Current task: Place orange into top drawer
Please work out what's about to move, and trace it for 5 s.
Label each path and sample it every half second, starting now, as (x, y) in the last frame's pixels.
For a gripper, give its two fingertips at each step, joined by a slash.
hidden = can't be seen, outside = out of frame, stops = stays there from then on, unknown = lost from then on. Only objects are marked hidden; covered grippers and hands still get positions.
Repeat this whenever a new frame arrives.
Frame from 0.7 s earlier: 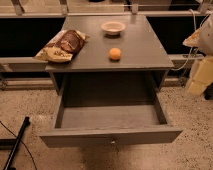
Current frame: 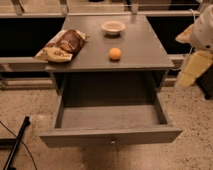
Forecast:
orange: (115, 54) (115, 54) (115, 54) (115, 54) (115, 54) (115, 54) (115, 53) (115, 53) (115, 51) (116, 48) (122, 45)
robot gripper with yellow fingers: (178, 88)/(176, 39) (148, 76)/(151, 36) (119, 63)/(126, 32) (116, 63)/(124, 35) (113, 62)/(121, 37) (111, 61)/(119, 40) (111, 58)/(117, 42) (111, 56)/(115, 45) (111, 53)/(115, 44) (113, 50)/(116, 41) (119, 48)/(122, 37)

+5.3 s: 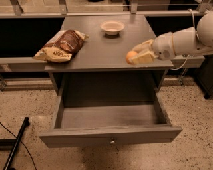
orange: (132, 58) (141, 72) (140, 72) (137, 82) (133, 92) (130, 100) (128, 102) (127, 105) (126, 106) stops
robot gripper with yellow fingers: (130, 61)/(132, 49) (139, 75)/(141, 64) (138, 74)/(140, 63) (135, 85)/(137, 74) (131, 96)/(133, 85) (128, 104)/(130, 93) (126, 106)/(128, 95) (124, 109)/(126, 98) (124, 109)/(126, 99) (127, 114)/(130, 93) (130, 118)/(135, 87)

